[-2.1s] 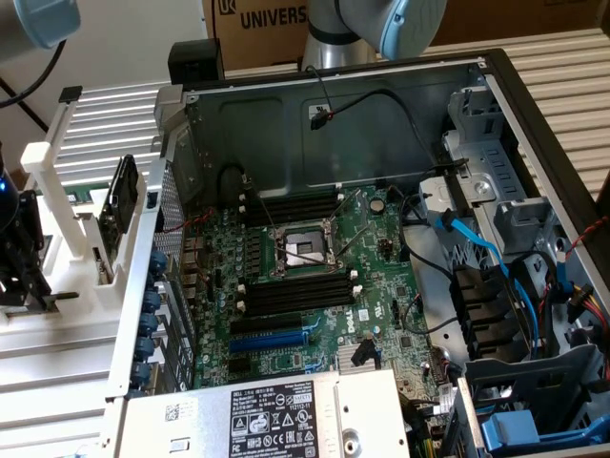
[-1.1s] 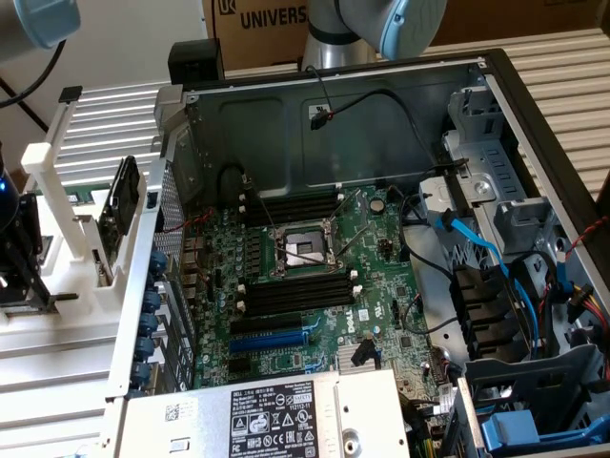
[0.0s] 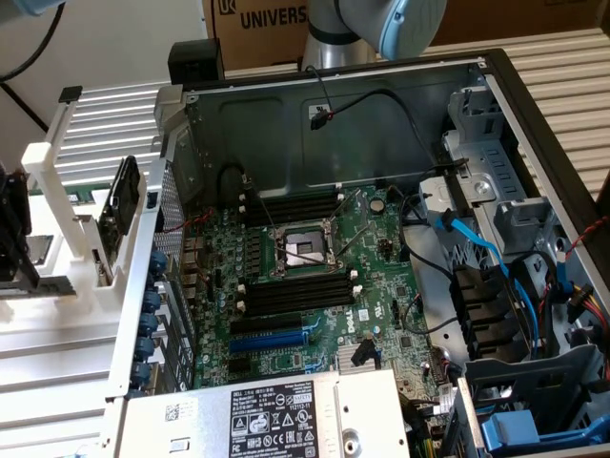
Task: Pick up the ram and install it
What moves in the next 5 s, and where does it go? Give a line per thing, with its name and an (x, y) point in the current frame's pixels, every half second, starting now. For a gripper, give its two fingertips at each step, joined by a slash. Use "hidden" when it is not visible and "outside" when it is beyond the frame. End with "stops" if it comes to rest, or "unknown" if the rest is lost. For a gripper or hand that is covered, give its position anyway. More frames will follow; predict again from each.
green RAM stick: (18, 290) (8, 268) (0, 248) (0, 238) (0, 228) (0, 219) (0, 207) (0, 196) (0, 185) (10, 174) (23, 164)
black robot gripper: (29, 290)/(31, 282) (15, 268)/(18, 260) (4, 248)/(7, 240) (3, 237)/(4, 230) (1, 227)/(1, 220) (0, 217)/(0, 210) (0, 205)/(0, 198) (3, 193)/(3, 186) (9, 182)/(12, 175) (21, 171)/(24, 165) (34, 161)/(37, 155)

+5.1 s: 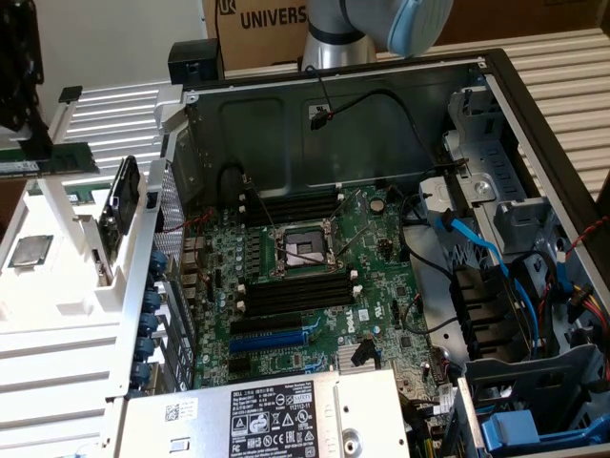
green RAM stick: (26, 162) (50, 155) (75, 148) (99, 140) (124, 134) (148, 129) (173, 125) (197, 120) (212, 121) (228, 122) (243, 124)
black robot gripper: (37, 159)/(40, 153) (61, 152)/(64, 145) (85, 145)/(88, 138) (109, 138)/(112, 131) (134, 131)/(137, 124) (159, 126)/(162, 119) (184, 121)/(187, 115) (210, 116)/(212, 110) (225, 117)/(227, 111) (240, 118)/(242, 112) (255, 119)/(257, 112)

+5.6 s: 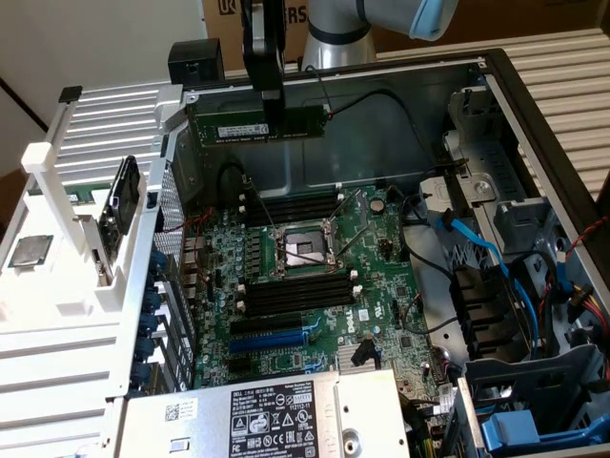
green RAM stick: (261, 125) (262, 128) (263, 132) (264, 135) (266, 138) (267, 143) (269, 149) (270, 158) (273, 167) (277, 176) (279, 184)
black robot gripper: (274, 120)/(274, 114) (275, 124)/(275, 117) (276, 127)/(276, 121) (277, 131)/(277, 124) (279, 135)/(279, 128) (281, 139)/(281, 133) (282, 146)/(282, 139) (283, 155)/(284, 148) (286, 164)/(287, 158) (290, 174)/(291, 168) (294, 183)/(294, 176)

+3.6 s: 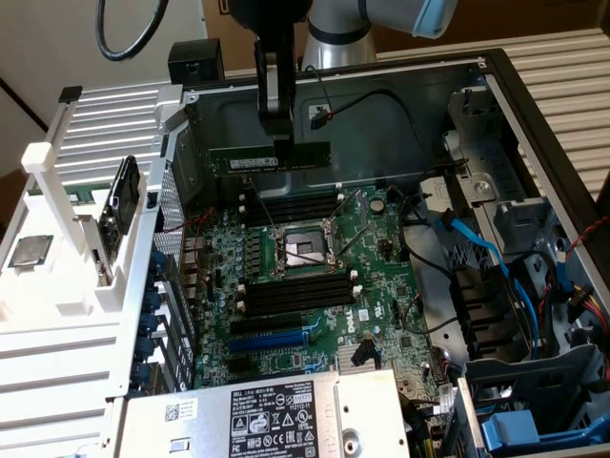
green RAM stick: (271, 159) (274, 169) (277, 178) (280, 184) (281, 186) (281, 188) (282, 191) (284, 196) (285, 200) (287, 205) (288, 213)
black robot gripper: (283, 156)/(284, 150) (287, 166)/(288, 160) (291, 176)/(291, 170) (294, 183)/(294, 176) (295, 185)/(295, 178) (296, 187)/(296, 181) (298, 190)/(298, 183) (299, 194)/(299, 188) (300, 199)/(300, 192) (301, 203)/(301, 197) (302, 211)/(302, 204)

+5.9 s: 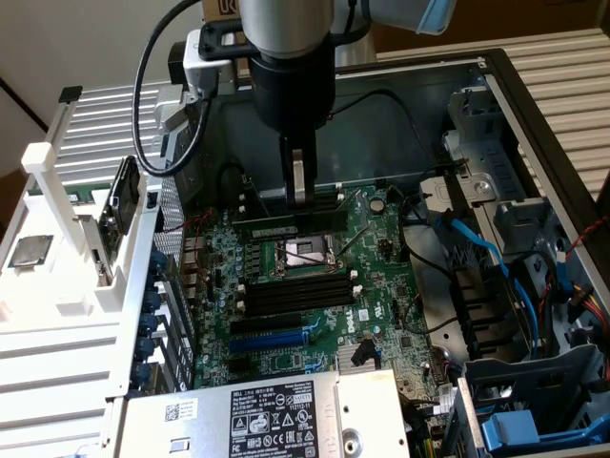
green RAM stick: (291, 226) (292, 231) (293, 235) (294, 239) (296, 244) (296, 250) (296, 256) (297, 262) (298, 268) stops
black robot gripper: (304, 225)/(304, 219) (305, 230)/(305, 223) (305, 234)/(305, 228) (307, 238)/(307, 231) (310, 243)/(310, 236) (310, 249)/(310, 242) (311, 255)/(311, 248) (311, 261)/(311, 255) (311, 267)/(311, 260) stops

